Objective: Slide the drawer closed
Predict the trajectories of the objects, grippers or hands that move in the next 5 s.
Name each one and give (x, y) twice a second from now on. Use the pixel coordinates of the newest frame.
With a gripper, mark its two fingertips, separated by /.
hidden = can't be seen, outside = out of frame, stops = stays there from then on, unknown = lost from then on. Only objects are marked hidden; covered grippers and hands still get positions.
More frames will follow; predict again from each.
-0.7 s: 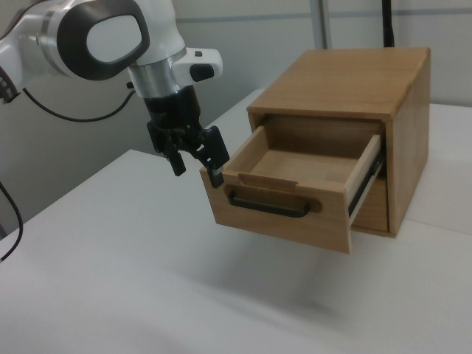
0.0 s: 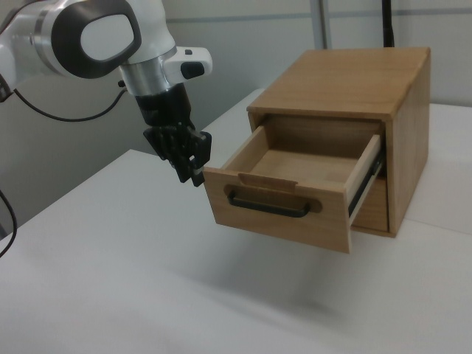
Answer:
wooden drawer with black handle: (293, 183) (293, 183) (293, 183) (298, 175) (310, 158) (322, 141) stops
gripper: (202, 184)/(188, 180) (199, 190)/(199, 190) (230, 221)/(229, 221) (254, 214)/(253, 214) (286, 182)/(286, 181) (308, 151)/(307, 151) (307, 152)/(307, 151) (277, 154)/(277, 154) (221, 180)/(220, 180) (217, 187)/(204, 183) (225, 185)/(194, 176)

